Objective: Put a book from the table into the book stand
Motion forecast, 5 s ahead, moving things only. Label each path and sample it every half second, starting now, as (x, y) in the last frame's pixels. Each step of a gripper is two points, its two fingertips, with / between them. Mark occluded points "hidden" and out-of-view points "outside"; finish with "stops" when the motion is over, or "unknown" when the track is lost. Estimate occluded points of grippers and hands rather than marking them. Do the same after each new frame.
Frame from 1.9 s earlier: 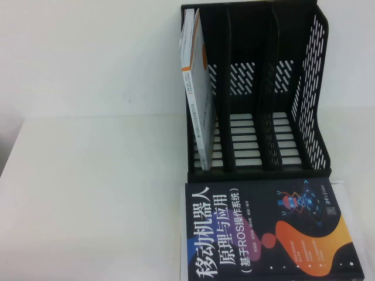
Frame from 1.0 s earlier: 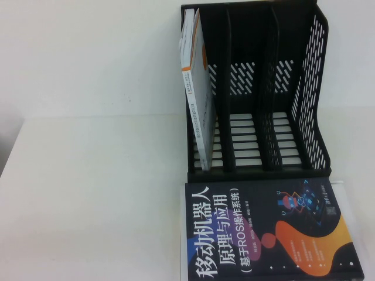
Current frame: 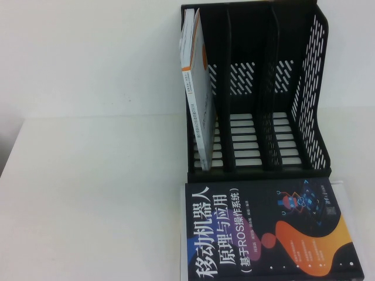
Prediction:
dark book with orange pattern: (266, 228) (266, 228) (266, 228) (266, 228) (266, 228) (266, 228) (257, 228) (231, 228) stops
robot's left gripper: outside (50, 180)/(50, 180) (154, 219)/(154, 219) (166, 219)/(166, 219) (160, 202)/(160, 202) (160, 201)/(160, 201) (157, 203)/(162, 199) (143, 203)/(157, 189) (120, 208)/(129, 192) (128, 221)/(134, 195) (127, 216)/(133, 188)
robot's right gripper: outside outside outside (356, 225)/(356, 225) (351, 235)/(351, 235) (346, 234)/(346, 234) (337, 232)/(337, 232) (312, 229)/(312, 229) (309, 223)/(309, 223) stops

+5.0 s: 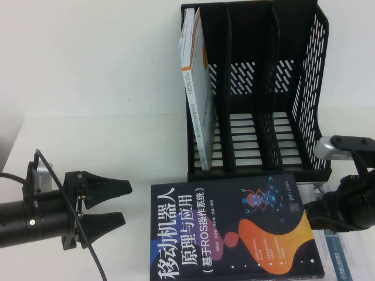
dark book with orange pattern: (230, 226) (230, 226) (229, 226) (228, 227) (226, 228) (223, 228) (216, 210) (208, 166) (218, 108) (228, 50) (229, 55)
robot's left gripper: (127, 216)/(133, 188) (130, 240)/(138, 207) (165, 245)/(176, 218) (181, 256)/(194, 232) (185, 259)/(199, 237) (188, 255)/(193, 248) (175, 225)/(177, 221) (167, 152)/(170, 149) outside outside (201, 46)/(207, 43)
robot's right gripper: (308, 223)/(308, 223) (308, 223)/(308, 223) (308, 224)/(308, 224) (307, 224)/(307, 224) (304, 229)/(304, 229) (304, 229)/(304, 229) (308, 232)/(308, 232) (311, 233)/(311, 233) (311, 230)/(311, 230) (311, 225)/(311, 225) (311, 225)/(311, 225)

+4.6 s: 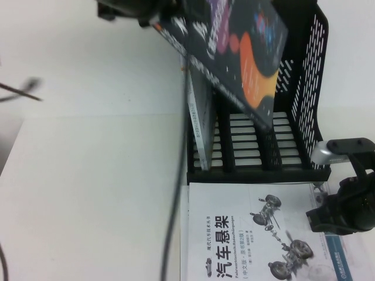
dark book with orange pattern: (230, 39) (229, 60) (228, 81) (233, 84) (236, 89) (238, 92) stops
robot's left gripper: (196, 17)/(204, 13) (203, 54)/(209, 52) (211, 69)/(217, 67) (223, 79)/(230, 78) (224, 77)/(234, 76) (220, 68)/(246, 64) outside outside outside (118, 145)/(118, 145) (122, 166)/(122, 166)
robot's right gripper: (311, 225)/(311, 225) (311, 225)/(311, 225) (306, 228)/(306, 228) (304, 228)/(304, 228) (304, 228)/(304, 228) (304, 227)/(304, 227) (310, 218)/(310, 218) outside outside outside outside

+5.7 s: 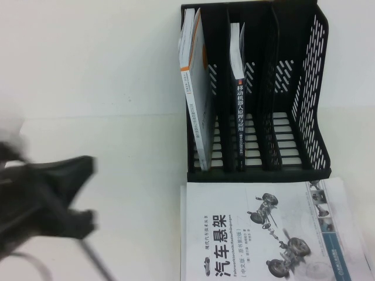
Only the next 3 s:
robot's left gripper: (95, 164)/(95, 164) outside outside outside outside stops

